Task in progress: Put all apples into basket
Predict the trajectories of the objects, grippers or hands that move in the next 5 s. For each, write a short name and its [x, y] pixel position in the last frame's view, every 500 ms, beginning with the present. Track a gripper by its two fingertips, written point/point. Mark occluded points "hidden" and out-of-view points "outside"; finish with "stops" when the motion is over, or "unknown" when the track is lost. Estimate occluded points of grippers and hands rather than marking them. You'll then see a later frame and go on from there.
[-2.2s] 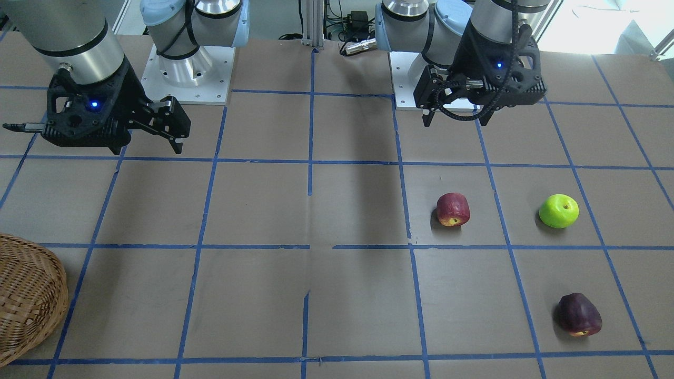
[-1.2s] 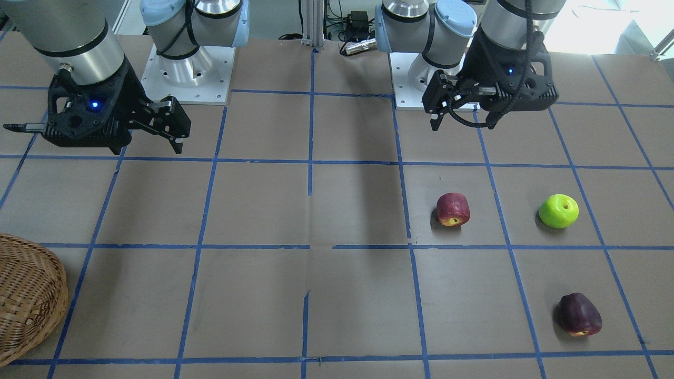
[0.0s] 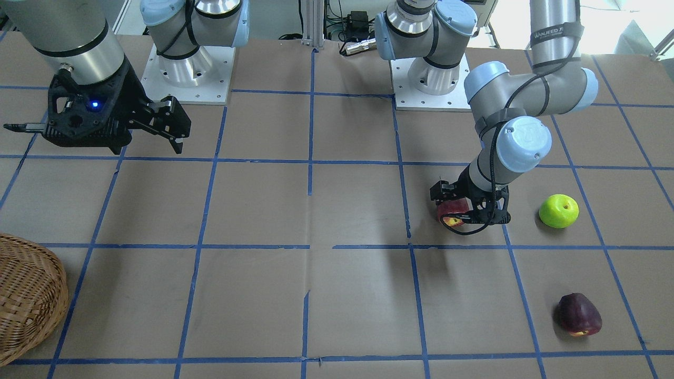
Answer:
red apple: [453, 210] [452, 212] [422, 219] [374, 230] [326, 240] [307, 245] [306, 245] [305, 246] [305, 246] [305, 246] [223, 256]
robot's left gripper: [473, 202]/[437, 202] [466, 211]/[433, 210] [451, 221]/[422, 222] [372, 229]/[342, 234] [324, 241]/[295, 246] [337, 239]/[299, 245] [427, 227]/[387, 232] [523, 222]/[481, 224] [576, 219]/[538, 212] [582, 219]/[547, 208] [567, 220]/[535, 209]
robot's right gripper: [177, 149]/[121, 150] [177, 149]/[121, 150] [177, 150]/[121, 150] [177, 150]/[121, 150] [177, 150]/[121, 150] [177, 148]/[121, 149] [218, 154]/[166, 161] [298, 214]/[254, 228] [322, 242]/[284, 257] [321, 243]/[285, 256] [317, 244]/[283, 253]

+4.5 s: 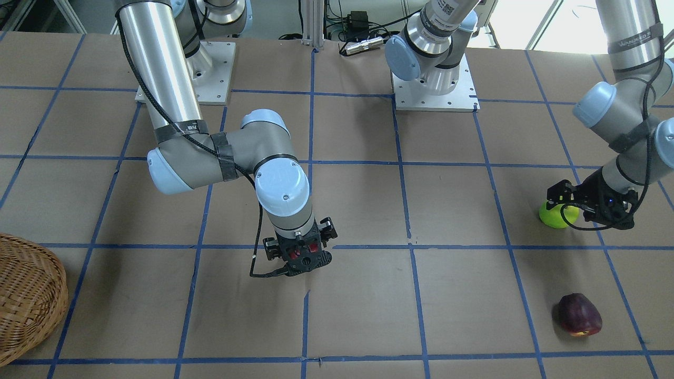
red apple: [305, 246] [218, 257] [131, 267] [65, 275] hidden hidden hidden hidden hidden hidden hidden
green apple: [559, 211] [553, 215] [547, 219] [513, 225] [395, 235] [333, 239] [315, 244] [316, 251] [315, 243] [321, 248] [318, 249]
robot's left gripper: [581, 219]/[546, 208] [567, 220]/[535, 209] [570, 218]/[541, 211] [525, 231]/[493, 230] [408, 243]/[377, 249] [337, 230]/[305, 235] [332, 236]/[298, 242] [360, 241]/[323, 250] [449, 257]/[413, 269] [563, 279]/[521, 280] [621, 311]/[576, 306]
robot's right gripper: [321, 243]/[285, 255] [315, 245]/[283, 253] [232, 255]/[194, 260] [45, 269]/outside outside outside outside [19, 267]/outside [179, 247]/[130, 246] [326, 242]/[283, 237] [339, 244]/[301, 240]

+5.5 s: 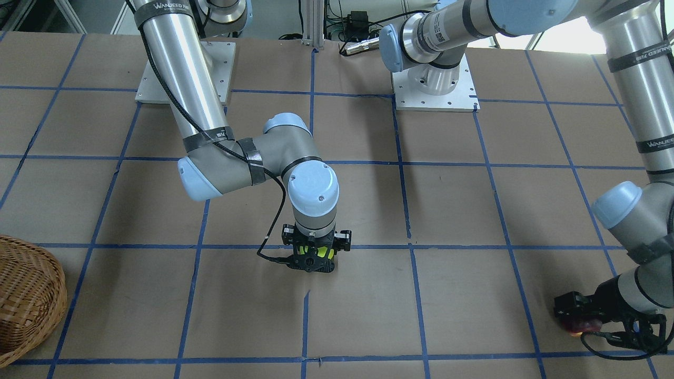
green apple: [315, 249] [294, 256] [85, 272] [29, 292] [14, 311] stops
dark purple apple: [578, 315] [576, 314] [537, 278] [444, 259] [339, 244] [322, 239] [316, 236] hidden hidden hidden hidden
robot's left gripper: [597, 320]/[557, 313] [591, 317]/[555, 311] [557, 280]/[524, 278] [442, 243]/[412, 248] [342, 238]/[314, 246] [328, 228]/[295, 237] [367, 201]/[329, 213] [437, 136]/[393, 140] [472, 152]/[422, 151] [480, 140]/[430, 139] [478, 130]/[429, 129]
robot's right gripper: [334, 249]/[299, 245] [298, 259]/[263, 256] [109, 275]/[64, 274] [27, 287]/outside [17, 304]/outside [16, 295]/outside [122, 268]/[69, 274] [281, 235]/[235, 242] [340, 229]/[301, 233] [333, 236]/[297, 240] [332, 239]/[297, 243]

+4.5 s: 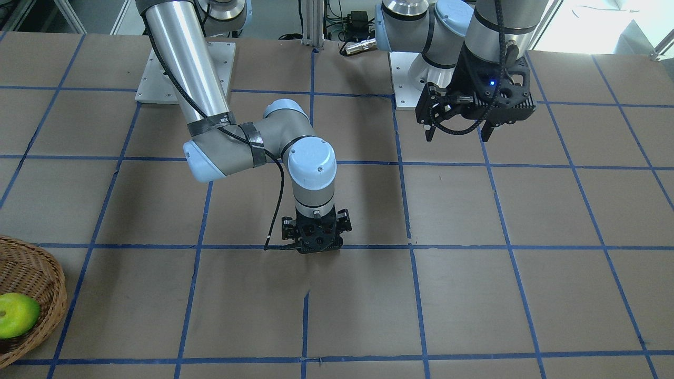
robot's right gripper: [333, 236]/[297, 241] [332, 239]/[297, 243] [327, 234]/[296, 238] [207, 267]/[168, 269] [19, 285]/outside outside outside [57, 259]/outside [208, 183]/[148, 188] [190, 147]/[133, 151] [184, 159]/[127, 158]

